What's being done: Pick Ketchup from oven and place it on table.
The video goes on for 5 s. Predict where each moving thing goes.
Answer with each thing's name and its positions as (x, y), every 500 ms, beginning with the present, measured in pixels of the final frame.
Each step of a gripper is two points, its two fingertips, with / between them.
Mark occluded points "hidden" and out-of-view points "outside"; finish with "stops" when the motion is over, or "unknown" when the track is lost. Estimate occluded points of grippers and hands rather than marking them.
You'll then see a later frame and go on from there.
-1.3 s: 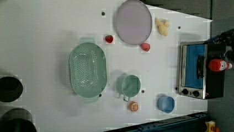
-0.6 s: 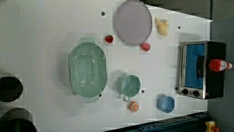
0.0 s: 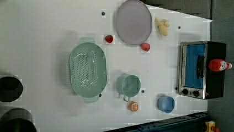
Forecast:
red ketchup bottle: (219, 65) (219, 65) (220, 65) (223, 64) (227, 63) (229, 61) (231, 53) (227, 48) (195, 58) (169, 67) (162, 69)
black robot gripper: outside outside (226, 54)/(231, 73) (225, 55)/(229, 72) (225, 55)/(228, 71) (224, 54)/(227, 69) (225, 46)/(230, 62) (218, 40)/(225, 57) (182, 52)/(190, 65) (156, 64)/(166, 73) (149, 65)/(158, 75)

